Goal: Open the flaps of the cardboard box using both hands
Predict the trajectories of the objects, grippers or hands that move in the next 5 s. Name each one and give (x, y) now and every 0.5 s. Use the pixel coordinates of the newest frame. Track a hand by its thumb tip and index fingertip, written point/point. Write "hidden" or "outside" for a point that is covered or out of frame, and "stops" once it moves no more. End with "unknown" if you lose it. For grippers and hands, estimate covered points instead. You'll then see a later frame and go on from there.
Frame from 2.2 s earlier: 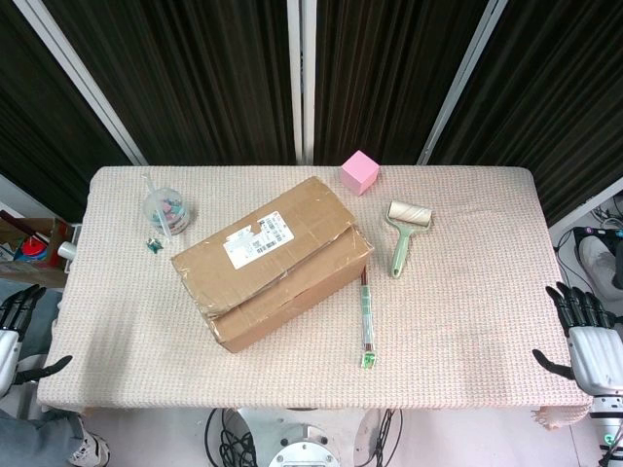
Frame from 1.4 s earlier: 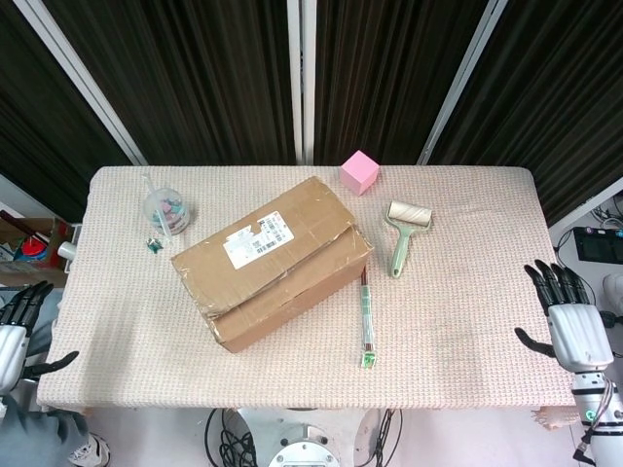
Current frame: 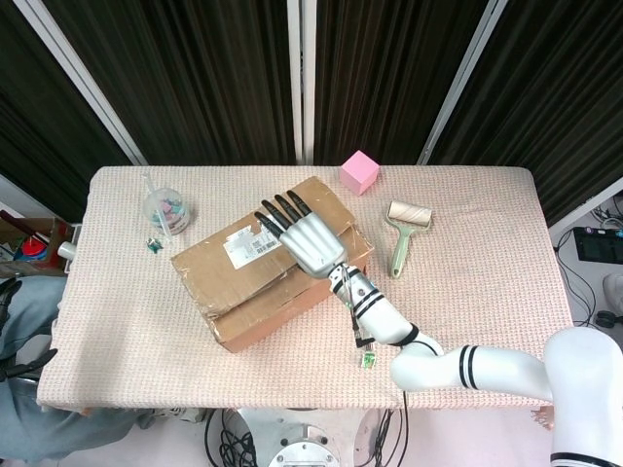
left hand: (56, 350)/(21, 282) (42, 349)/(7, 283) (30, 344)/(0, 281) (33, 339)/(0, 275) (88, 313)/(61, 244) (150, 290)/(133, 219) (196, 284)/(187, 224) (215, 294)/(210, 234) (228, 295)/(225, 230) (231, 296)/(239, 229) (231, 311)/(262, 250)
right hand: (289, 265)/(256, 213) (259, 234)/(223, 180) (233, 206)/(199, 153) (232, 199)/(197, 144) (413, 223)/(408, 171) (561, 243)/(581, 195) outside outside outside outside outside

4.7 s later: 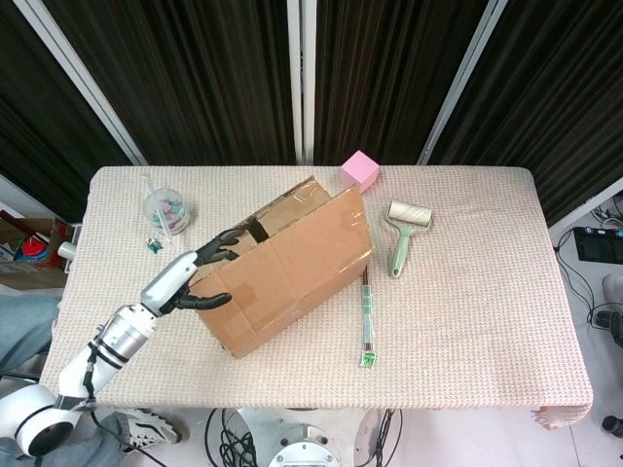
cardboard box: (276, 265) (275, 267) (280, 278) (280, 278) (280, 278) (280, 278) (280, 278) (281, 275) (291, 266) (293, 268) (281, 278)
left hand: (231, 297)/(244, 231) (232, 320)/(274, 264) (234, 347)/(279, 285) (246, 311)/(259, 233) (255, 262)/(279, 202) (280, 248)/(306, 194) (296, 226)/(318, 170) (336, 194)/(350, 123) (375, 197)/(393, 128) (361, 197)/(377, 130) (289, 192)/(297, 122)

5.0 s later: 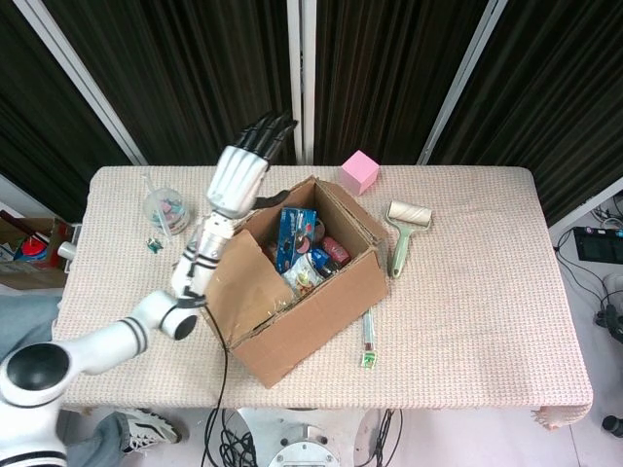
cardboard box: (281, 278) (281, 278) (281, 278) (281, 278) (281, 278) (281, 278) (281, 278) (280, 278) (279, 278) (266, 284) (275, 283)
left hand: (289, 192)/(297, 122) (113, 277)/(102, 202) (48, 352)/(24, 282) (26, 372)/(0, 307) (24, 375)/(0, 309) (20, 376)/(0, 310) (19, 375)/(0, 310) (21, 373)/(0, 309) (20, 372)/(0, 308) (14, 375)/(0, 311) (11, 376)/(0, 311)
right hand: (609, 306)/(621, 255) (517, 279)/(529, 223) (386, 272)/(368, 216) (294, 293)/(272, 244) (272, 291)/(260, 243) (257, 286)/(246, 240) (250, 288)/(240, 242) (239, 306)/(220, 252) (217, 338)/(188, 276) (181, 372)/(138, 316) (188, 357)/(145, 304)

